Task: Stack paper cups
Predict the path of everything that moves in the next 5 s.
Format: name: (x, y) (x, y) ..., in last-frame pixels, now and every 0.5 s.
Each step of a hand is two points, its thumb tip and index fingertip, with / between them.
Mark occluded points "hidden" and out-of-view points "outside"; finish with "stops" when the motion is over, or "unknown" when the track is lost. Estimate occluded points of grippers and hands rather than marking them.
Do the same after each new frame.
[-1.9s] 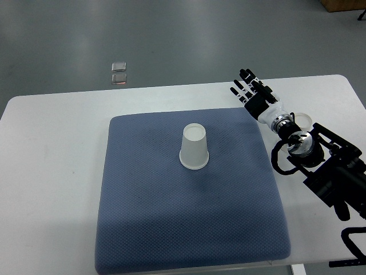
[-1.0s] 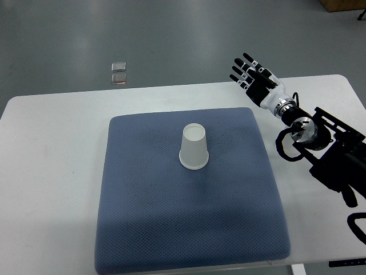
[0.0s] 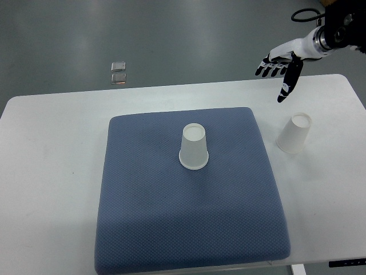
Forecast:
white paper cup: (294, 133) (294, 133) (294, 133) (294, 133) (294, 133) (294, 133) (294, 133) (294, 133) (295, 135) (294, 122) (293, 86)
black and white robot hand: (280, 101)/(256, 74) (317, 90)/(281, 70) (309, 102)/(277, 81) (304, 116)/(276, 95) (305, 129)/(280, 108) (304, 135)/(280, 113) (302, 140)/(280, 118) (301, 142)/(279, 120) (302, 141)/(284, 124) (302, 126)/(285, 112) (301, 89)/(283, 76)

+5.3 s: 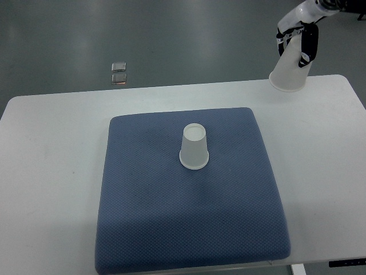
white paper cup: (292, 65) (265, 54) (192, 82) (175, 96) (180, 102) (184, 109) (190, 116) (196, 117) (200, 115) (202, 116) (201, 118)
black and white robot hand: (301, 66)/(281, 55) (275, 55)/(253, 44) (201, 84)/(179, 72) (185, 97)/(163, 86) (189, 104)/(169, 92) (193, 111)/(174, 99) (199, 118)/(180, 107) (204, 119)/(186, 108) (207, 117)/(189, 106) (209, 118)/(192, 107) (209, 121)/(192, 109)

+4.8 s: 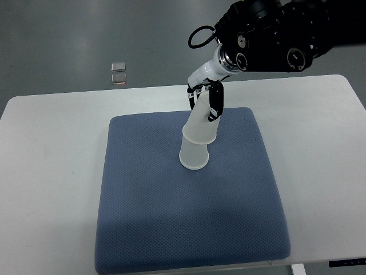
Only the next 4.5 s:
white paper cup: (202, 119) (200, 117) (199, 119) (198, 121) (195, 125) (194, 134) (193, 143) stops
black and white robot hand: (210, 121)/(192, 110) (208, 120)/(191, 109) (207, 122)/(190, 110) (206, 124)/(189, 112) (205, 128)/(187, 116) (204, 132)/(183, 115) (203, 136)/(180, 113) (209, 104)/(193, 82) (217, 63)/(211, 44) (228, 49)/(228, 33)

